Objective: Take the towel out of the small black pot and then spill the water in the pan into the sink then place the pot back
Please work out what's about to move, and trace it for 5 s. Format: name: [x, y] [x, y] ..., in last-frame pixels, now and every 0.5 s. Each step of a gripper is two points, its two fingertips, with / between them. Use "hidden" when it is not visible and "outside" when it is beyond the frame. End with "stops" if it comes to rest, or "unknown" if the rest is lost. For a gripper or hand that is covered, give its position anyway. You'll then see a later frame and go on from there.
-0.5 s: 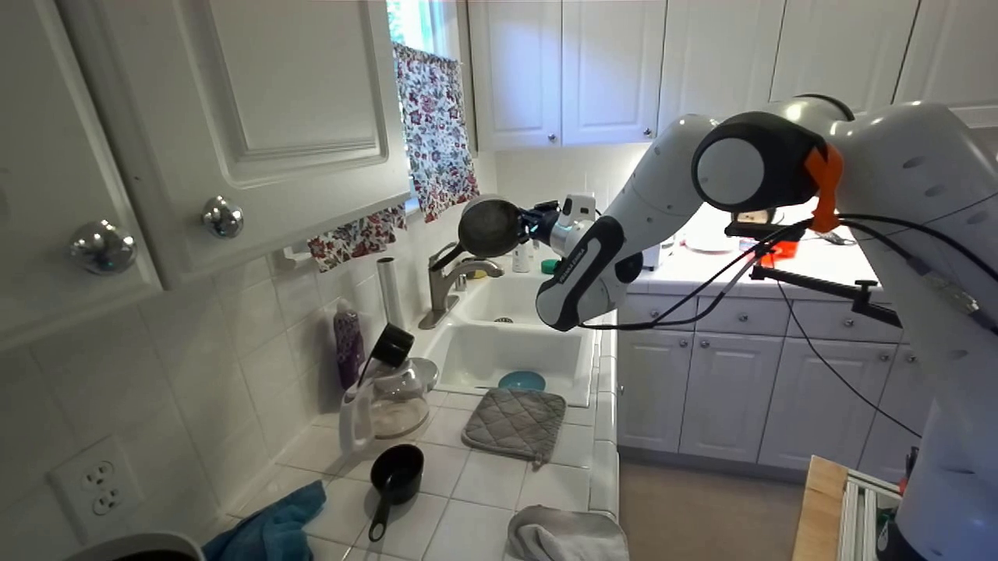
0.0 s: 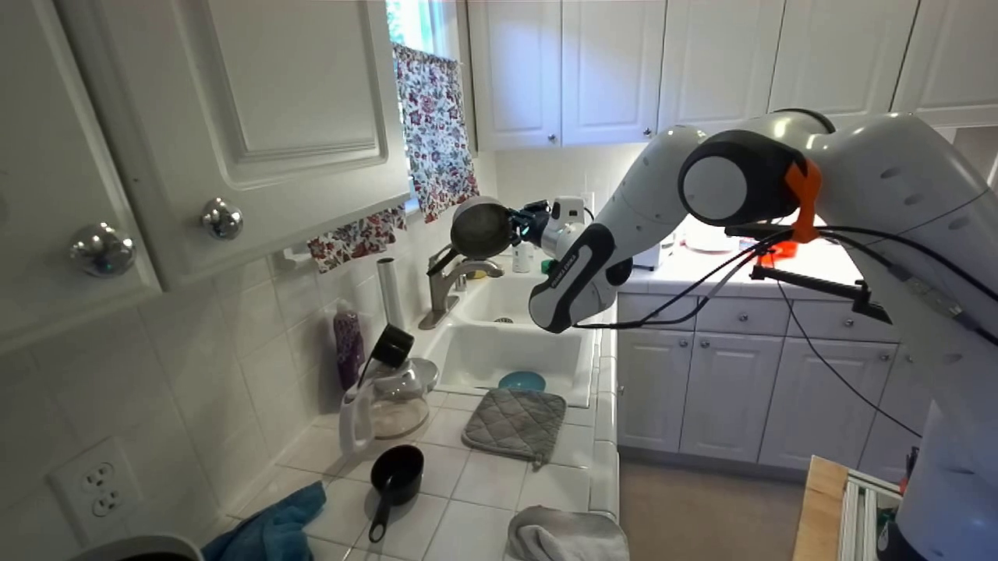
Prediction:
small black pot with handle: [477, 232] [501, 228] [525, 224] [540, 264] [547, 332] [555, 401] [543, 365] [541, 335] [550, 348] [545, 381] [541, 419]
gray quilted pot holder: [515, 424] [515, 424] [515, 424] [518, 427] [523, 433] [529, 438] stops
gripper: [507, 213]/[506, 214] [524, 226]/[522, 227] [558, 217]/[557, 218] [562, 229]/[561, 230] [545, 321]/[544, 322] [585, 394]/[583, 394] [591, 369]/[589, 369] [587, 348]/[586, 347] [597, 340]/[595, 339] [586, 375]/[584, 374] [584, 407]/[582, 407]

